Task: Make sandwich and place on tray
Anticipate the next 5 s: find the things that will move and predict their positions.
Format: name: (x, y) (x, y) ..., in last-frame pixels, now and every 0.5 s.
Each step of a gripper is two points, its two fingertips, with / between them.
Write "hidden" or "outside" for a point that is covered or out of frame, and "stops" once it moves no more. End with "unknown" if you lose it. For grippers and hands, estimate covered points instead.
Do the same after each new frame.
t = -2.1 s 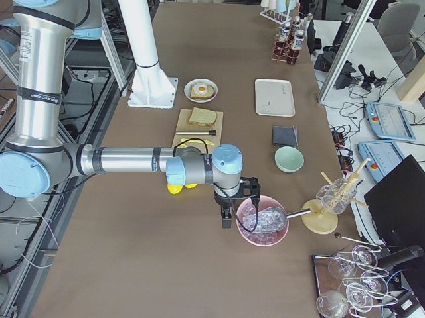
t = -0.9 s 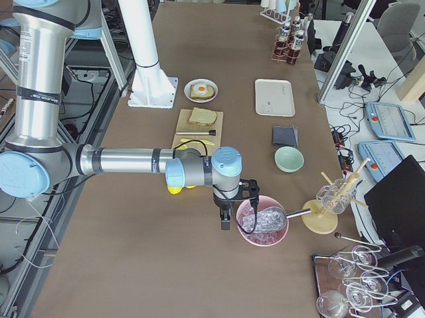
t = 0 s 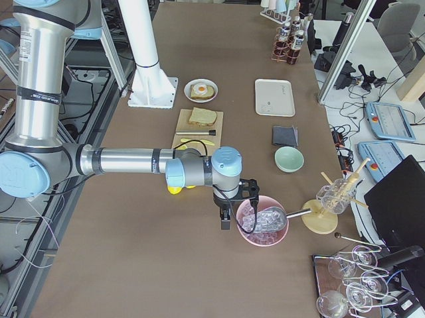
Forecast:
robot's left gripper: outside outside outside outside outside/(252, 4) (254, 10)/(253, 14) (251, 17)/(251, 20) (250, 22)/(250, 25) stops
robot's right gripper: (224, 204)/(225, 226) (223, 204)/(224, 226) (229, 194)/(232, 216) (240, 176)/(247, 197) (244, 149)/(252, 168) (235, 118)/(238, 134) (215, 104)/(214, 119) (204, 111)/(202, 124) (200, 113)/(197, 125) (196, 114)/(194, 124) (194, 116)/(192, 125)

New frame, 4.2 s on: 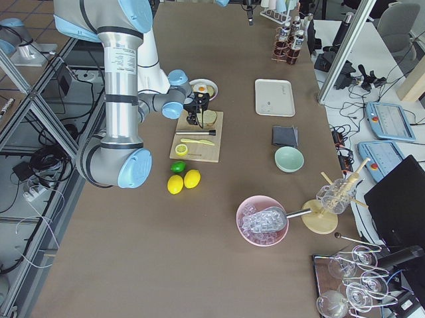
plain bread slice: (203, 117) (203, 117) (203, 117) (203, 117) (203, 117) (203, 116) (206, 107) (210, 94) (208, 90) (207, 87) (205, 84)
robot's right gripper: (199, 113)/(196, 125) (195, 115)/(193, 124) (194, 117)/(192, 125) (193, 118)/(192, 124) (192, 119)/(191, 123) (191, 119)/(191, 123) (195, 115)/(195, 115) (201, 92)/(201, 93) (202, 79)/(202, 79) (199, 83)/(199, 84) (196, 87)/(196, 88)

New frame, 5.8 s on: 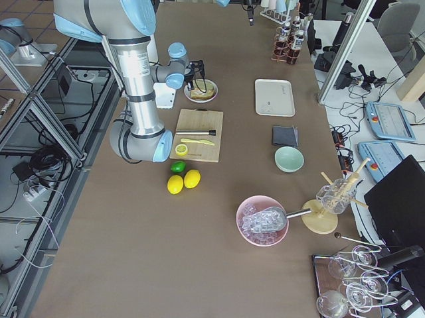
robot's left gripper: (252, 23)/(251, 26) (252, 23)/(252, 26) (252, 23)/(252, 26) (250, 29)/(249, 33) (242, 42)/(242, 45) (227, 56)/(228, 59) (213, 67)/(212, 71) (204, 75)/(204, 77) (203, 79)/(203, 81) (203, 81)/(203, 83) (203, 83)/(203, 83)
robot's right gripper: (192, 89)/(193, 90) (193, 87)/(194, 92) (199, 80)/(201, 93) (222, 89)/(225, 102) (246, 111)/(252, 125) (257, 144)/(266, 160) (244, 187)/(254, 208) (242, 195)/(251, 216) stops

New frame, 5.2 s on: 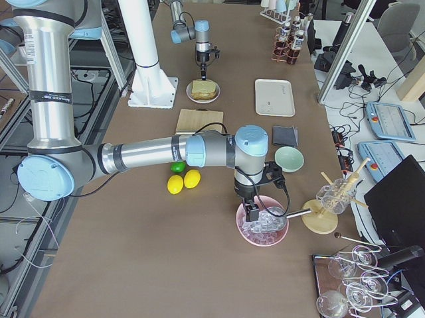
plain bread slice: (204, 88) (219, 79) (248, 79) (271, 81) (277, 85) (277, 89) (277, 93) stops
white round plate: (203, 91) (218, 83) (247, 82) (270, 85) (276, 89) (276, 92) stops
bread slice with fried egg: (204, 92) (219, 84) (248, 83) (271, 85) (277, 89) (277, 93) stops
robot's left gripper: (206, 81)/(206, 81) (220, 73)/(220, 73) (247, 72)/(247, 72) (269, 74)/(270, 74) (274, 81)/(274, 81) (273, 82)/(274, 83) (270, 73)/(271, 78) (260, 58)/(261, 60) (252, 35)/(251, 37) (247, 16)/(244, 20) outside/(242, 3)
robot's right gripper: (240, 198)/(249, 220) (239, 200)/(247, 222) (239, 200)/(247, 222) (239, 200)/(248, 222) (240, 201)/(249, 223) (239, 202)/(248, 224) (239, 203)/(248, 225) (238, 206)/(246, 229) (237, 208)/(244, 230) (234, 208)/(241, 232) (233, 210)/(239, 233)

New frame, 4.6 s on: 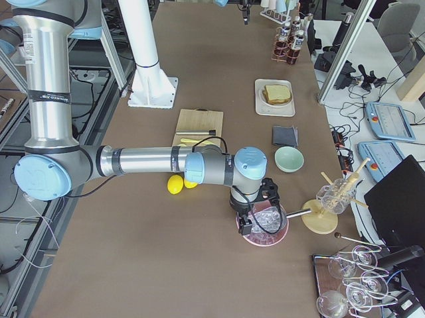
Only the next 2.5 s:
robot's left gripper: (246, 12)/(244, 16) outside outside outside stops

